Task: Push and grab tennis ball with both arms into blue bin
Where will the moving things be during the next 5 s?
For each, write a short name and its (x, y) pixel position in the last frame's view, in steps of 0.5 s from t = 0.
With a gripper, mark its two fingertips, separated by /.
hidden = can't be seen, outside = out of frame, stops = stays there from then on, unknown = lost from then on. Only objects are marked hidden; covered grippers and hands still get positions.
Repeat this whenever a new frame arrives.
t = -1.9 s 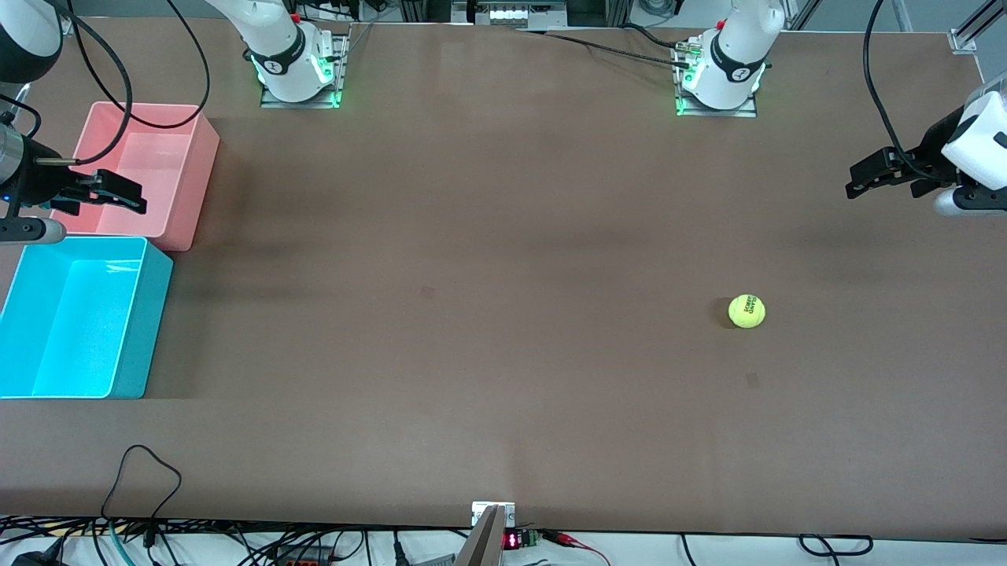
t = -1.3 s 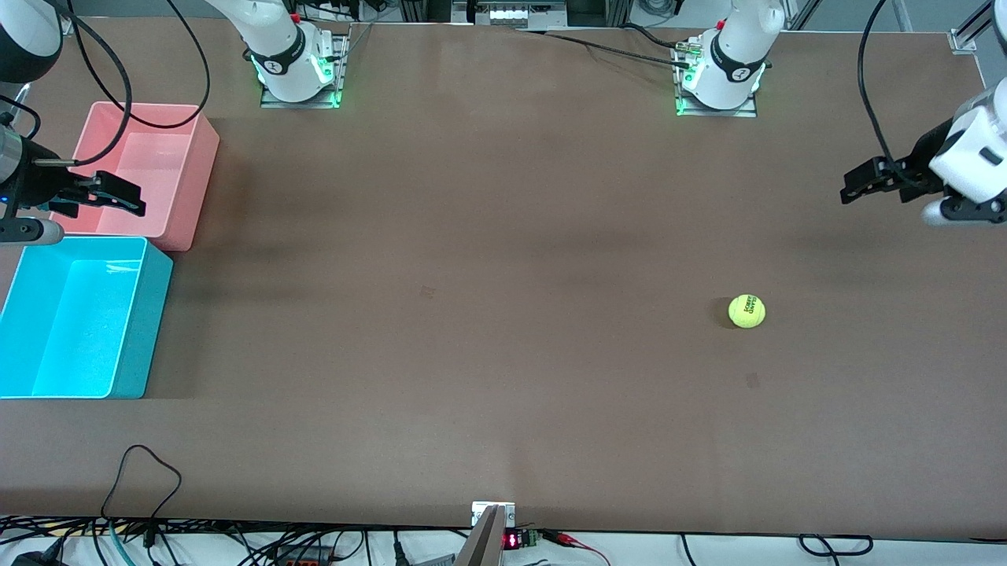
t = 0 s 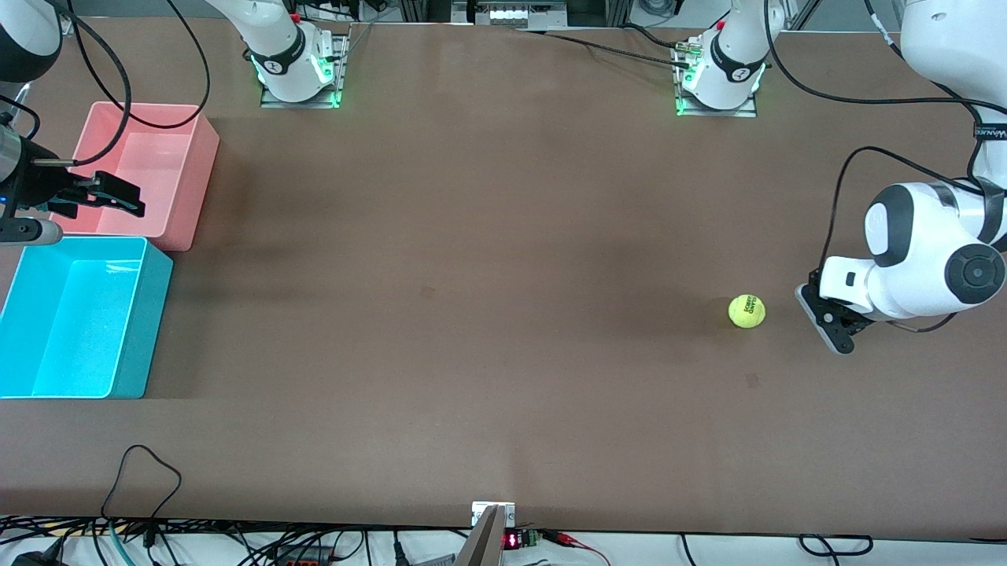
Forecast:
yellow tennis ball: (747, 311) (747, 311) (747, 311) (747, 311) (704, 297) (627, 261) (549, 221) (493, 189) (454, 163) (437, 149) (422, 138)
robot's left gripper: (811, 306)/(811, 306) (816, 320)/(816, 320) (806, 319)/(806, 319) (802, 318)/(802, 318) (738, 315)/(738, 316) (678, 322)/(678, 323) (819, 341)/(819, 342) (834, 331)/(834, 331) (845, 322)/(845, 322) (838, 317)/(841, 318) (820, 293)/(861, 296)
robot's right gripper: (78, 213)/(139, 211) (78, 213)/(139, 211) (78, 213)/(139, 211) (78, 213)/(139, 211) (78, 213)/(139, 211) (74, 212)/(136, 211) (74, 212)/(135, 211) (130, 208)/(183, 204) (227, 186)/(272, 177) (331, 134)/(372, 127) (383, 107)/(423, 102)

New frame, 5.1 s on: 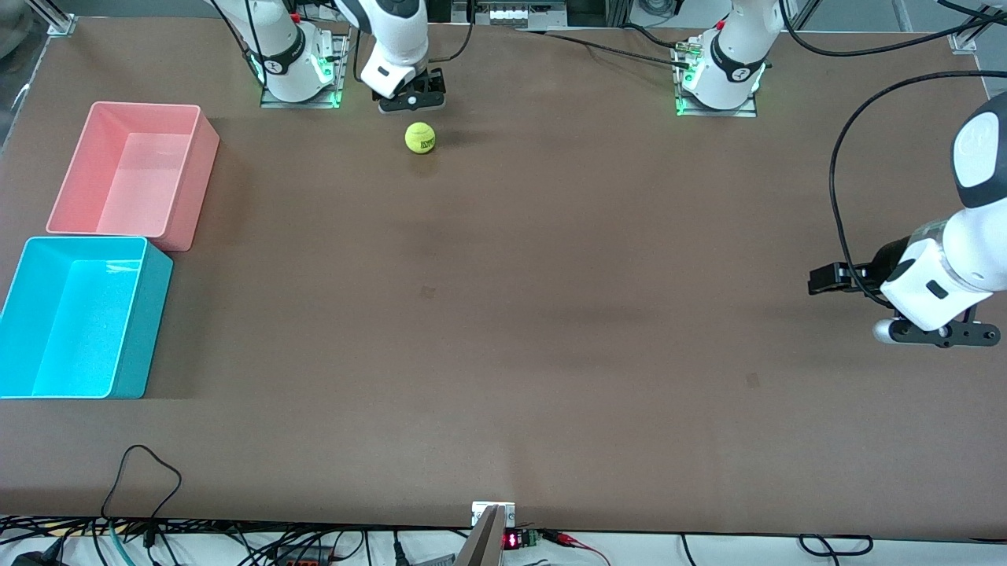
robot's left gripper: (812, 287)/(862, 289) (810, 285)/(867, 286) (831, 288)/(890, 288) (833, 289)/(892, 289) (832, 295)/(890, 291) (828, 294)/(885, 289) (830, 294)/(886, 289) (823, 292)/(879, 286) (819, 288)/(874, 283) (848, 277)/(906, 269) (850, 256)/(910, 253)
robot's right gripper: (389, 104)/(428, 99) (392, 108)/(431, 104) (404, 113)/(441, 107) (407, 116)/(445, 110) (406, 124)/(444, 118) (408, 131)/(445, 121) (407, 150)/(443, 136) (405, 150)/(440, 135) (398, 149)/(431, 133) stops

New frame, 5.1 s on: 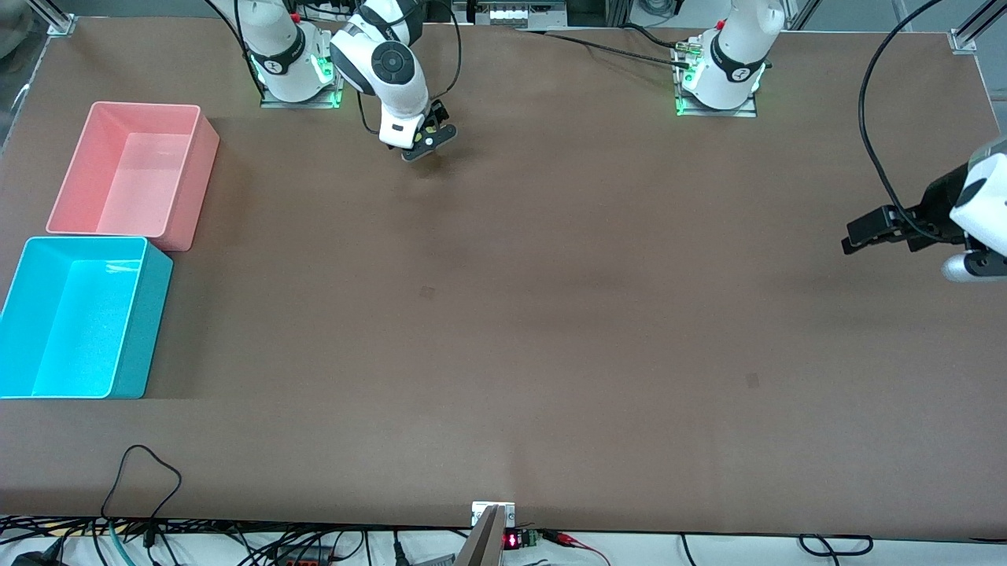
yellow tennis ball: hidden hidden hidden hidden hidden (360, 224) (244, 255) (160, 261) (100, 264) (103, 270) (112, 276)
robot's right gripper: (402, 145)/(434, 127) (406, 146)/(436, 128) (409, 145)/(434, 130) (411, 145)/(433, 132) (414, 170)/(437, 158) (354, 232)/(383, 224) (215, 260)/(248, 253) (134, 262)/(168, 258) (72, 265)/(106, 262) (88, 275)/(120, 272) (94, 278)/(125, 274)

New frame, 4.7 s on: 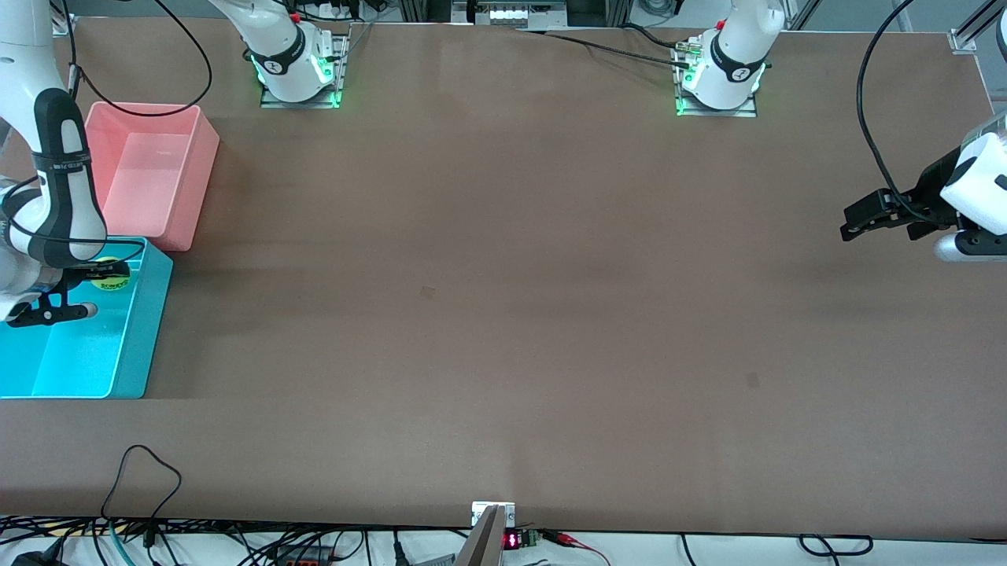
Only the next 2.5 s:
robot's right gripper: (93, 276)/(125, 272) (93, 281)/(125, 277) (82, 285)/(128, 279) (37, 309)/(95, 299) (42, 259)/(106, 246) (72, 208)/(134, 201)

